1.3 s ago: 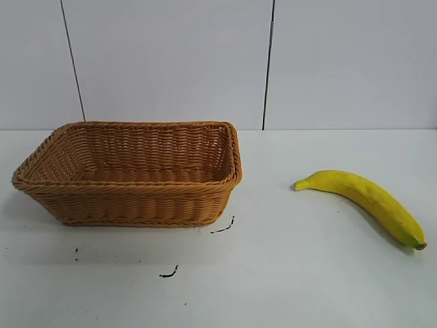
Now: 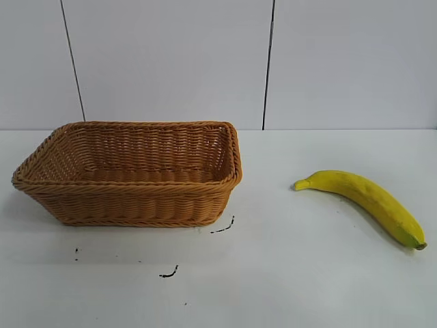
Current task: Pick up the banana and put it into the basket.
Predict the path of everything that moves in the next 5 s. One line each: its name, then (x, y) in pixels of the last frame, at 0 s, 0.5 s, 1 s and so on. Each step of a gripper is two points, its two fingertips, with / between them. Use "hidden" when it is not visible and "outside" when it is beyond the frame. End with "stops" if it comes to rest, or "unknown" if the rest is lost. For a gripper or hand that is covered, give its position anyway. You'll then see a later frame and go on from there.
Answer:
yellow banana: (369, 200) (369, 200) (369, 200) (369, 200) (369, 200) (370, 168) (371, 137) (342, 93) (304, 44) (176, 55) (140, 110)
black robot gripper: outside outside (395, 128)/(436, 109) (365, 165)/(405, 148) (343, 200)/(382, 184) (349, 172)/(382, 157) (356, 145)/(382, 131) (329, 103)/(354, 88) (292, 56)/(317, 40) (168, 67)/(188, 50) (131, 125)/(152, 107)

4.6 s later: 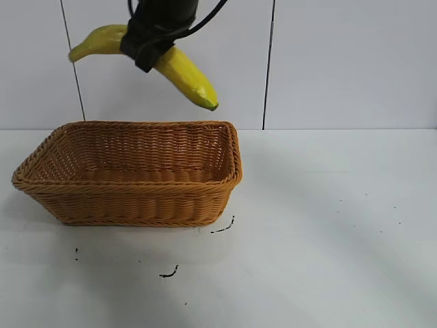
yellow banana: (152, 59) (138, 123) (131, 152) (129, 161) (127, 170) stops
black robot gripper: (145, 71)/(164, 54) (128, 138)/(149, 121) (127, 141)/(156, 124) (136, 106)/(174, 92) (154, 74)/(202, 63) (262, 71)/(307, 67) (316, 71)/(362, 71) (364, 54)/(416, 55) outside outside outside

